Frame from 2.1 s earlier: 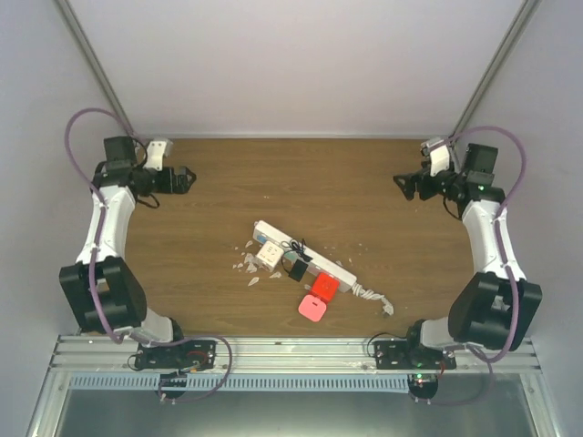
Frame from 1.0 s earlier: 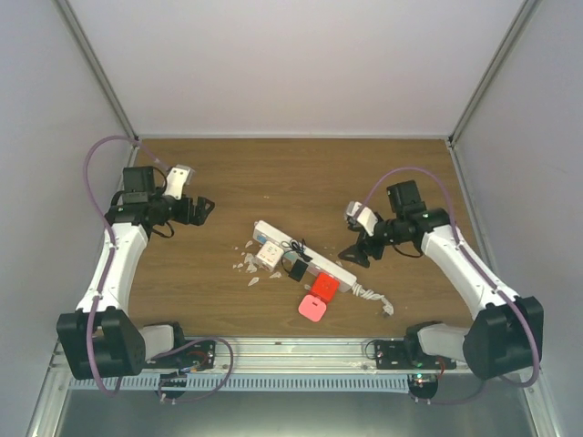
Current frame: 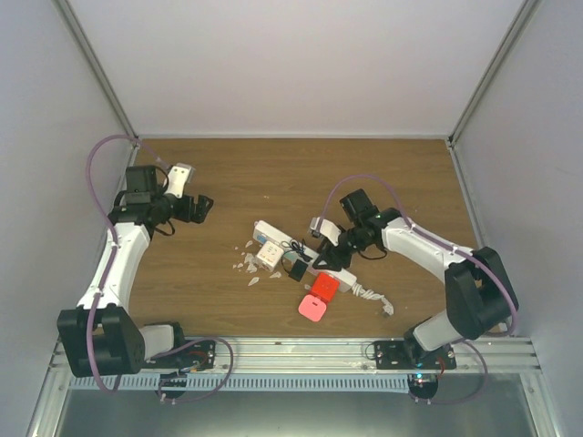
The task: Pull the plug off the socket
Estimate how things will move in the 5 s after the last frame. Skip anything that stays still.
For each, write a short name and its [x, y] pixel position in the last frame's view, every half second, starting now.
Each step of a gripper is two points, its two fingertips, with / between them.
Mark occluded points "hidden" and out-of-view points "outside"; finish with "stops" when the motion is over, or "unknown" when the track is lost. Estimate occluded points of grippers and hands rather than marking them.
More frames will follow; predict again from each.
white power strip with cube adapters: [303, 258] [302, 251] [302, 249] stops
black plug with thin cable: [298, 269] [298, 262] [300, 255] [302, 250] [303, 244] [304, 241] stops
pink square plug: [312, 308] [316, 296] [321, 284] [325, 274] [328, 264] [330, 259] [330, 259] [331, 257] [333, 255] stops
robot's left gripper: [183, 194]/[213, 202] [195, 189]/[222, 200] [209, 184]/[232, 196] [224, 191]/[244, 203] [235, 202]/[253, 213] [238, 203]/[253, 213] [255, 208]/[265, 214] [265, 217]/[273, 222] [267, 221]/[272, 224] [267, 221]/[272, 224] [263, 216]/[273, 222]
robot's right gripper: [314, 267]/[318, 253] [312, 256]/[315, 249] [315, 247]/[317, 244] [314, 241]/[317, 237] [317, 221]/[320, 214] [299, 222]/[299, 213] [291, 220]/[291, 217] [294, 216]/[295, 214] [300, 211]/[300, 209] [306, 208]/[307, 205] [304, 205]/[311, 176]

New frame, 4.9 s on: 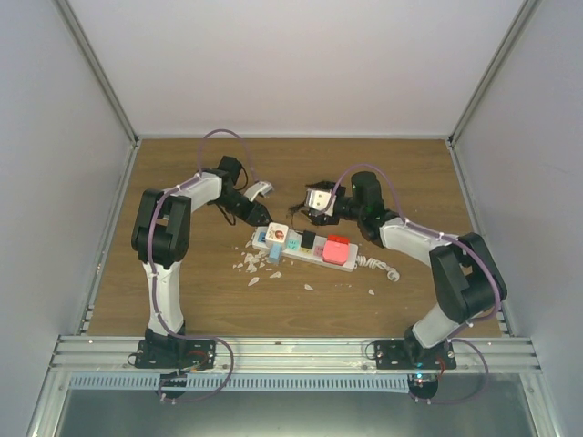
black plug with thin cable: [308, 239] [308, 239] [308, 239] [308, 239] [308, 239] [307, 233] [305, 217] [303, 201] [274, 162] [226, 155] [200, 166]
robot's left gripper: [266, 220]/[273, 224] [252, 187]/[264, 199] [302, 197]/[301, 219] [312, 222]/[309, 240] [310, 233]/[306, 246] [308, 238]/[306, 245] [308, 230]/[307, 238] [306, 205]/[305, 213] [274, 157]/[277, 163] [218, 150]/[223, 152] [196, 166]/[201, 166]
robot's right gripper: [303, 210]/[307, 186] [333, 195]/[342, 165] [350, 245]/[355, 217] [359, 247]/[367, 221] [359, 245]/[367, 220] [359, 242]/[367, 218] [359, 242]/[367, 218] [359, 240]/[367, 215] [359, 232]/[368, 208] [360, 230]/[368, 205] [362, 222]/[371, 199]

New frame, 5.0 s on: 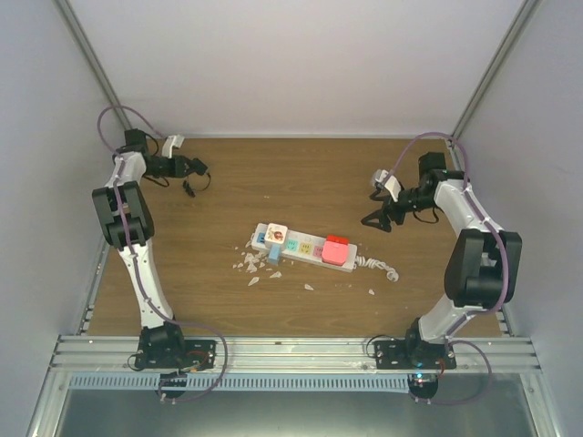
white power strip with cube adapters: [304, 248] [304, 248] [304, 248] [304, 248] [304, 248] [304, 248] [304, 248] [304, 247] [303, 247] [285, 240] [283, 239]
pink square plug: [334, 253] [334, 253] [334, 253] [334, 253] [334, 253] [334, 253] [334, 253] [334, 253] [332, 254] [315, 241] [315, 240]
robot's left gripper: [196, 166]/[200, 167] [187, 168]/[194, 167] [170, 158]/[187, 159] [165, 150]/[190, 162] [194, 176]/[213, 200] [237, 229]/[246, 259] [293, 226]/[291, 262] [312, 230]/[308, 261] [303, 224]/[300, 255] [300, 227]/[298, 256] [305, 228]/[302, 254]
robot's right gripper: [362, 222]/[371, 199] [365, 215]/[375, 190] [360, 204]/[371, 179] [342, 206]/[350, 177] [345, 183]/[360, 149] [352, 220]/[361, 188] [365, 256]/[374, 224] [357, 263]/[358, 232] [343, 260]/[341, 242] [328, 233]/[326, 214] [333, 253]/[330, 222]

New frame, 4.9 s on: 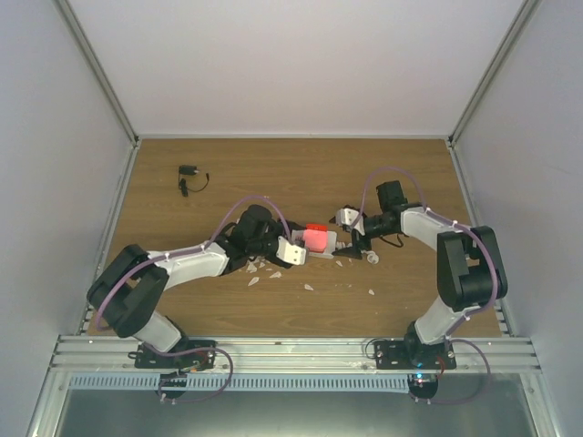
pink square plug: [314, 240] [316, 238] [318, 228] [318, 228] [317, 228] [316, 228] [312, 227] [309, 226] [307, 221] [305, 218] [298, 213]
robot's left gripper: [305, 228]/[301, 255] [314, 220]/[311, 240] [319, 213]/[318, 228] [318, 220]/[316, 234] [316, 222]/[314, 235] [315, 221]/[314, 228] [311, 222]/[311, 228] [307, 220]/[306, 226] [304, 219]/[304, 225] [302, 212]/[302, 217] [294, 206]/[294, 212]
robot's right gripper: [333, 253]/[330, 222] [329, 249]/[329, 218] [326, 244]/[328, 214] [318, 239]/[324, 211] [317, 248]/[325, 220] [314, 242]/[320, 223] [311, 241]/[315, 222] [308, 242]/[312, 222] [307, 242]/[311, 223] [307, 243]/[311, 223] [308, 243]/[315, 216]

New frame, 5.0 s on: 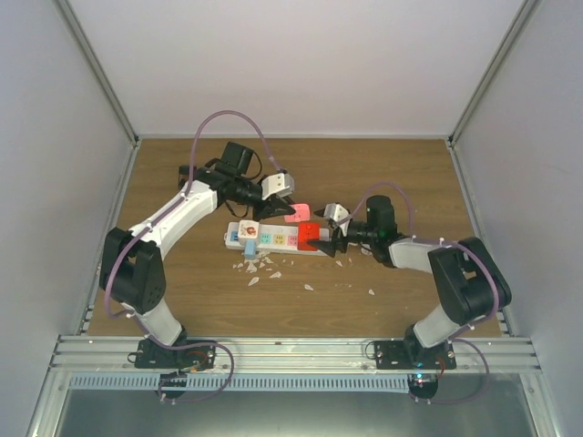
pink square plug: [297, 213] [297, 204] [299, 202] [301, 200] [302, 201] [302, 202] [296, 202] [280, 198] [231, 188] [185, 196] hidden
robot's left gripper: [293, 206]/[294, 211] [292, 197]/[292, 202] [295, 195]/[294, 199] [296, 191]/[296, 195] [299, 194]/[298, 199] [298, 196]/[298, 201] [295, 198]/[294, 204] [276, 192]/[277, 197] [224, 183]/[227, 186] [177, 193]/[181, 196] [156, 173]/[161, 176]
robot's right gripper: [308, 242]/[315, 214] [313, 220]/[324, 189] [306, 212]/[314, 180] [305, 216]/[310, 180] [302, 214]/[309, 179] [300, 211]/[306, 176] [297, 208]/[301, 175] [297, 200]/[303, 166] [305, 208]/[312, 171] [326, 209]/[336, 177] [325, 209]/[335, 178]

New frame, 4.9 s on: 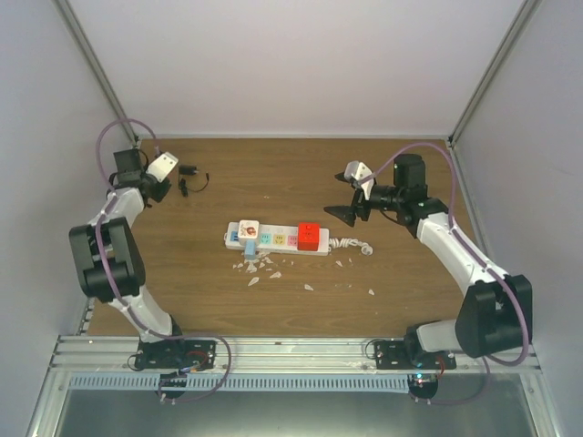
white power strip with cube adapters: [277, 239] [277, 239] [277, 239] [277, 239] [277, 239] [277, 239] [277, 239] [279, 238] [289, 243] [297, 250] [297, 250]
robot's left gripper: [158, 176]/[163, 179] [158, 171]/[162, 175] [163, 174]/[173, 184] [159, 164]/[177, 177] [177, 183]/[196, 198] [197, 214]/[213, 226] [215, 235]/[225, 243] [218, 238]/[226, 243] [236, 222]/[242, 227] [252, 209]/[259, 215] [230, 202]/[245, 215]
robot's right gripper: [325, 209]/[336, 177] [324, 203]/[335, 174] [323, 199]/[333, 170] [317, 207]/[323, 176] [283, 225]/[283, 193] [256, 239]/[255, 209] [281, 212]/[286, 187] [300, 212]/[305, 200] [314, 235]/[318, 224] [316, 239]/[323, 221] [295, 211]/[306, 188]

